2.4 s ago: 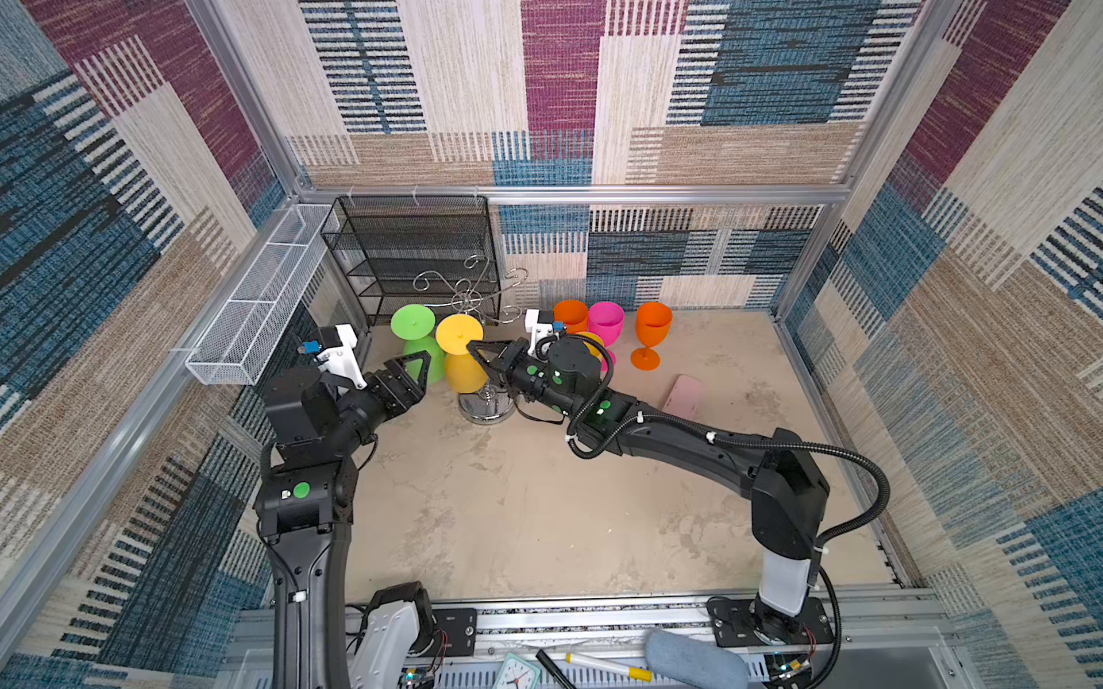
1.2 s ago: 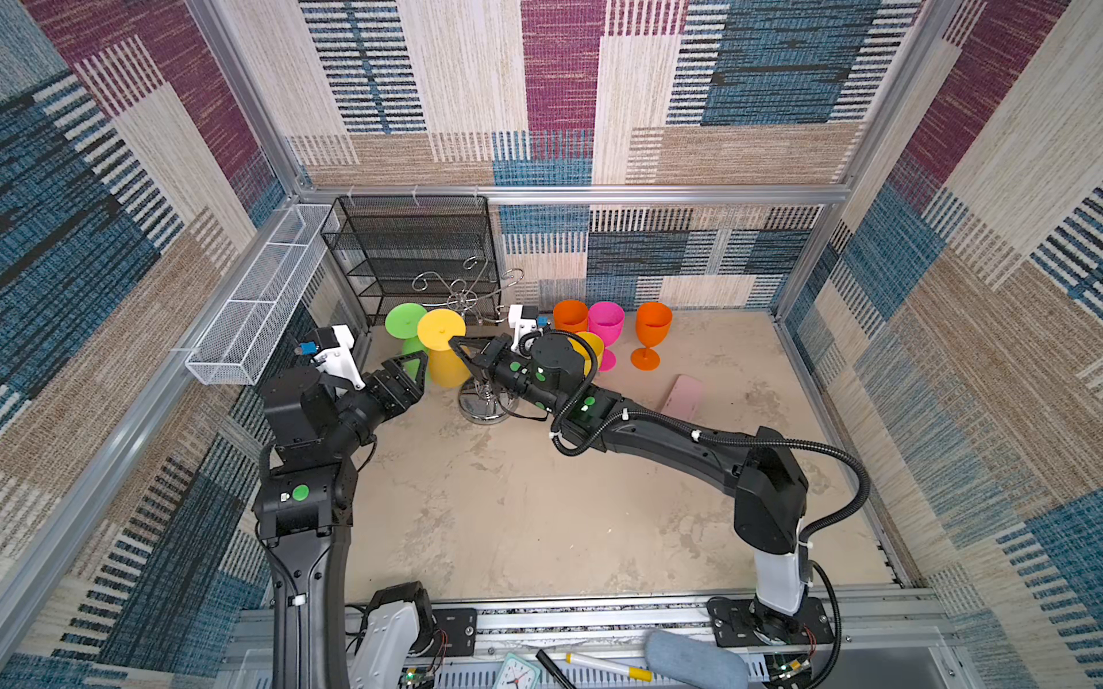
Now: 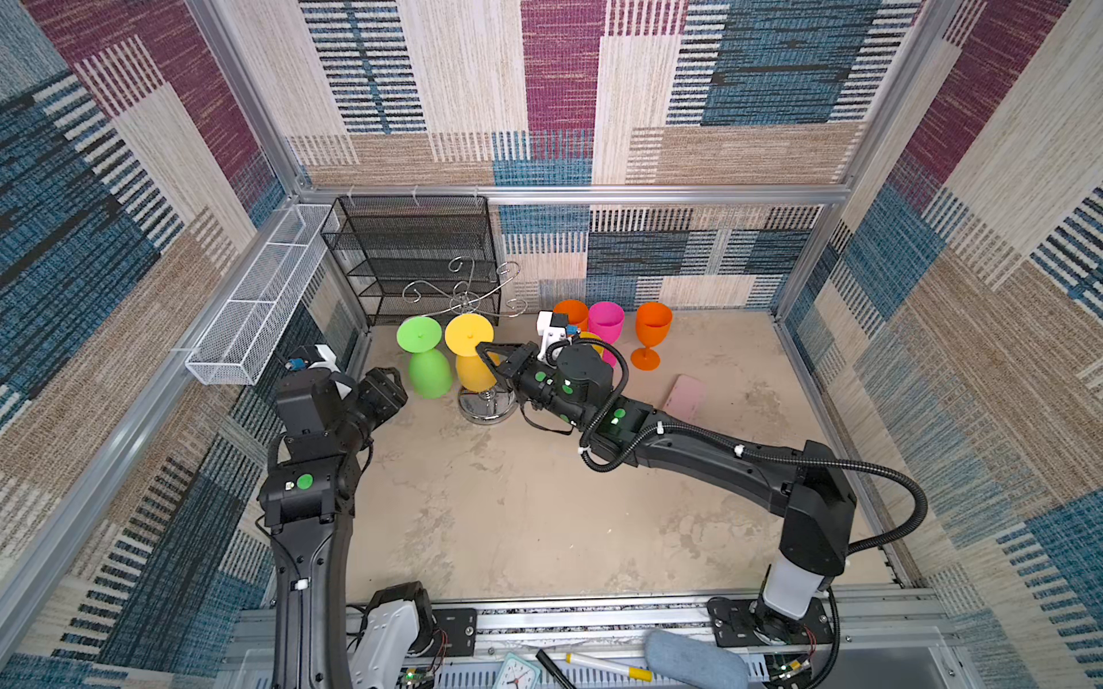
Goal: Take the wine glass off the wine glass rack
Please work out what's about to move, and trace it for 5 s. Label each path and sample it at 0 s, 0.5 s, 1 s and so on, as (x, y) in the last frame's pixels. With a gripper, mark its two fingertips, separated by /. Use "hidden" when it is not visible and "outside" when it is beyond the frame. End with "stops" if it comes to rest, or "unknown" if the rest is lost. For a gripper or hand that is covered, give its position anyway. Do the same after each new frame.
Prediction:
yellow plastic wine glass: (472, 353) (477, 351) (474, 351) (476, 347) (484, 339) (493, 332) (514, 333) (544, 340) (573, 347) (589, 391) (569, 418)
robot's left gripper: (368, 393)/(396, 371) (372, 393)/(399, 372) (374, 393)/(401, 373) (374, 392)/(401, 372) (374, 392)/(401, 372) (377, 392)/(403, 373) (377, 392)/(403, 373) (381, 395)/(406, 375) (400, 417)/(423, 399) (446, 461)/(460, 442) (471, 473)/(476, 450)
robot's right gripper: (480, 345)/(480, 346) (486, 345)/(487, 346) (477, 346)/(478, 347) (467, 341)/(467, 343) (472, 334)/(472, 335) (495, 325)/(496, 326) (501, 317)/(501, 319) (522, 321)/(523, 322) (569, 345)/(570, 346) (574, 432)/(575, 431) (552, 474)/(553, 472)

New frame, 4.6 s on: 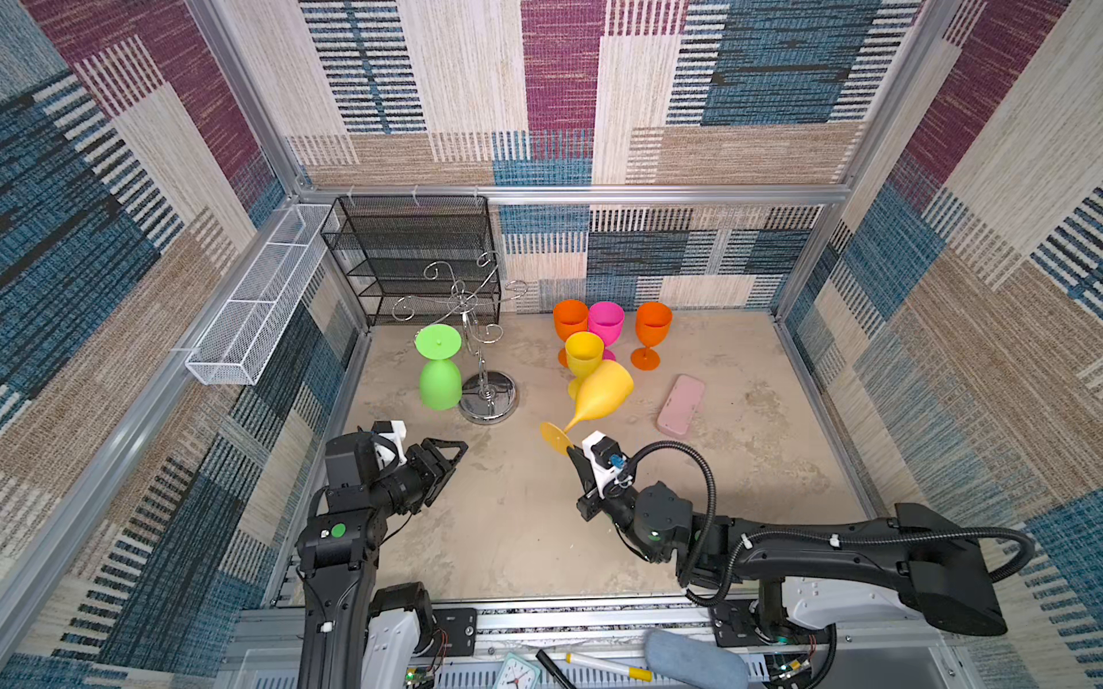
yellow plastic wine glass: (591, 401) (564, 422) (536, 434) (535, 431) (535, 427) (535, 425) (538, 425) (536, 430) (536, 421) stops
robot's left gripper: (454, 466)/(466, 446) (474, 472)/(478, 448) (494, 471)/(497, 449) (497, 471)/(500, 453) (498, 478)/(502, 460) (504, 478)/(506, 469) (507, 469)/(507, 467) (506, 473)/(507, 471) (508, 456)/(508, 454) stops
robot's right gripper: (570, 448)/(571, 447) (545, 479)/(547, 477) (528, 489)/(529, 487) (528, 484)/(528, 482) (532, 480)/(533, 478) (524, 477)/(525, 476) (523, 482)/(532, 465) (545, 435)/(570, 410) (539, 408)/(558, 394) (530, 415)/(546, 403) (532, 412)/(538, 407)

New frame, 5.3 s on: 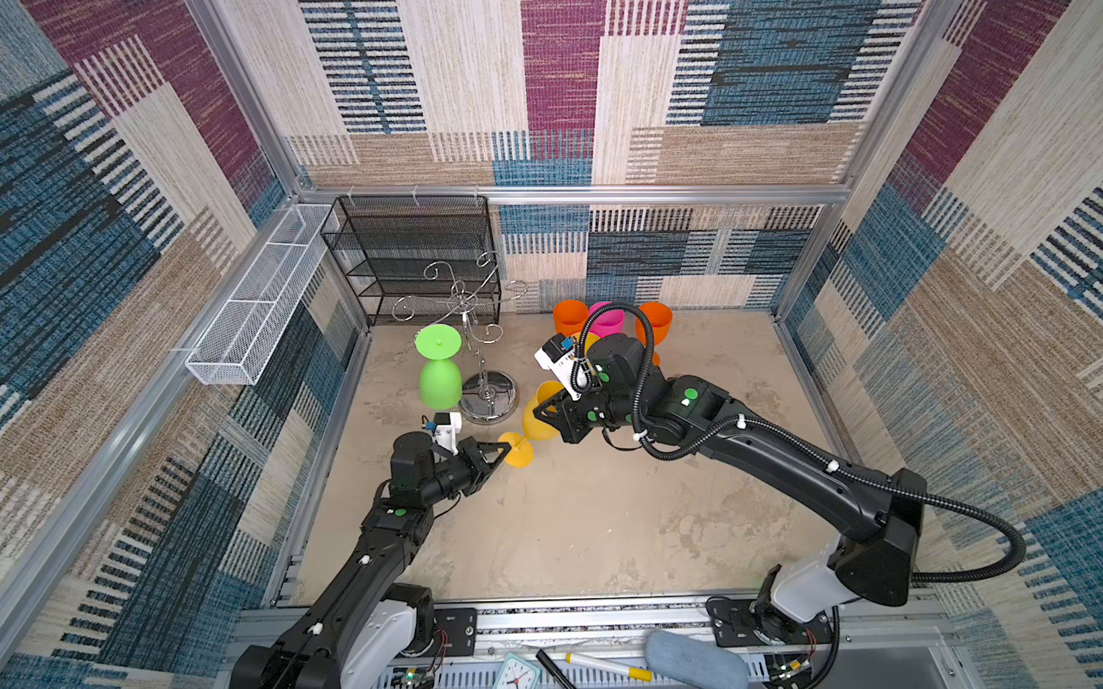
yellow plastic wine glass: (538, 422) (566, 403) (612, 382) (639, 362) (634, 356) (631, 360) stops
robot's left gripper: (509, 447)/(510, 446) (505, 444)/(510, 436) (486, 456)/(503, 440) (479, 467)/(499, 448) (478, 471)/(498, 452) (478, 471)/(498, 453) (469, 464)/(491, 445) (423, 431)/(447, 410) (376, 382)/(403, 359) (379, 384)/(402, 362) (386, 388)/(407, 367)
robot's right gripper: (533, 415)/(537, 413) (550, 407)/(551, 406) (607, 375)/(608, 375) (627, 360)/(628, 359) (620, 352)/(621, 352) (609, 354)/(619, 351) (610, 331)/(637, 323) (583, 347)/(612, 340) (536, 349)/(551, 355) (484, 356)/(492, 368) (443, 352)/(449, 366)

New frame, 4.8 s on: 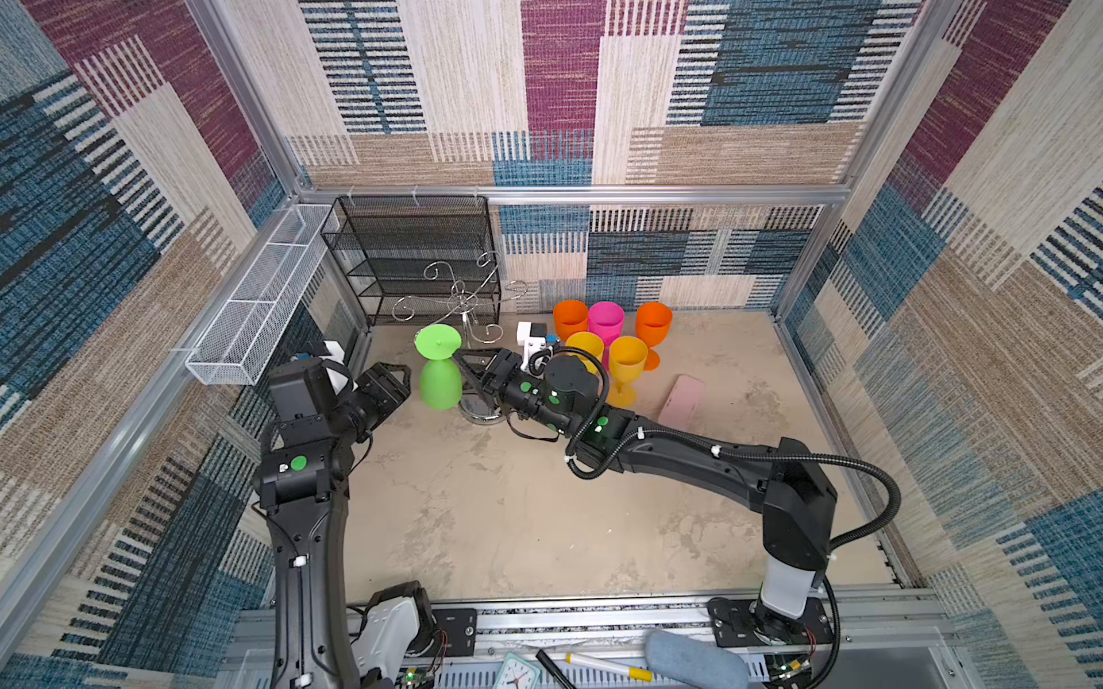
green plastic wine glass: (439, 367) (441, 367) (442, 367) (443, 367) (439, 360) (436, 357) (431, 354) (426, 351) (441, 347) (452, 348) (452, 348)
robot's right gripper: (455, 353)/(462, 367) (441, 352)/(446, 364) (445, 347)/(449, 359) (448, 338)/(451, 345) (449, 339)/(449, 341) (444, 334)/(445, 336) (432, 335)/(433, 337) (430, 329)/(430, 330) (446, 323)/(447, 324) (460, 326)/(461, 327) (459, 323)/(460, 324)

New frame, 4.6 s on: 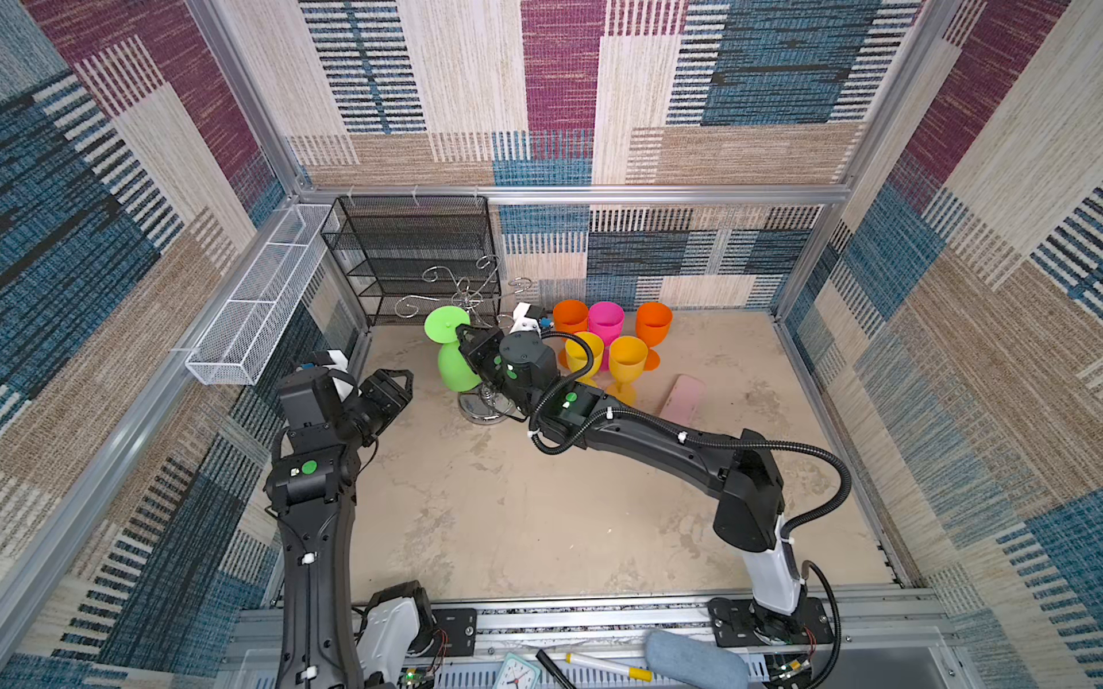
green plastic wine glass: (453, 348) (451, 349) (450, 349) (448, 350) (431, 348) (443, 341) (457, 348) (470, 343) (483, 338) (492, 332) (509, 331)
robot's right gripper: (461, 326)/(461, 327) (459, 323)/(460, 324) (462, 328)/(462, 329) (453, 331)/(454, 333) (434, 329)/(435, 330) (447, 321)/(448, 322) (464, 325)/(465, 326) (478, 325)/(479, 326) (489, 311)/(490, 313) (497, 307)/(497, 309) (509, 298)/(510, 300)

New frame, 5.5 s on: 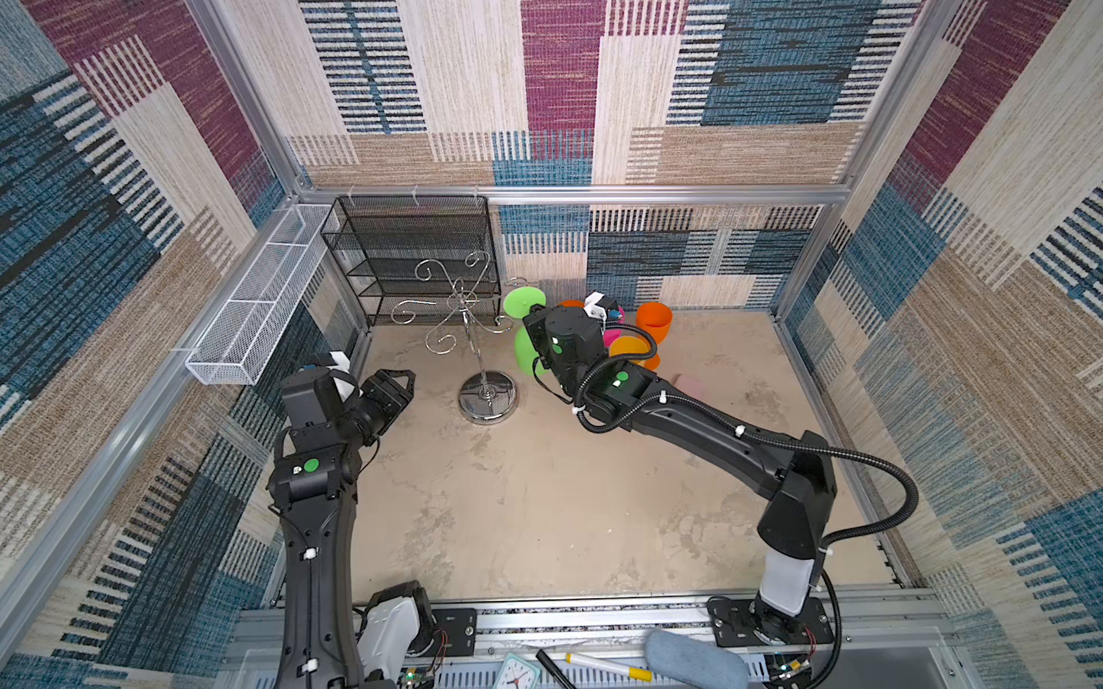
green plastic wine glass: (531, 332) (565, 343) (561, 393) (548, 414) (536, 425) (521, 431) stops
robot's left gripper: (396, 394)/(412, 374) (406, 411)/(421, 392) (435, 448)/(446, 429) (464, 468)/(466, 445) (478, 471)/(478, 448) (497, 476)/(499, 458) (500, 471)/(500, 469) (502, 460)/(502, 459) (503, 451)/(503, 450) (508, 444)/(508, 443) (509, 438)/(509, 437)
robot's right gripper: (534, 307)/(534, 308) (568, 327)/(569, 328) (556, 411)/(558, 410) (527, 476)/(529, 474) (513, 480)/(514, 479) (505, 485)/(506, 483) (501, 490)/(506, 476) (525, 424)/(556, 391) (514, 435)/(537, 412) (509, 432)/(522, 420) (516, 426)/(517, 424)

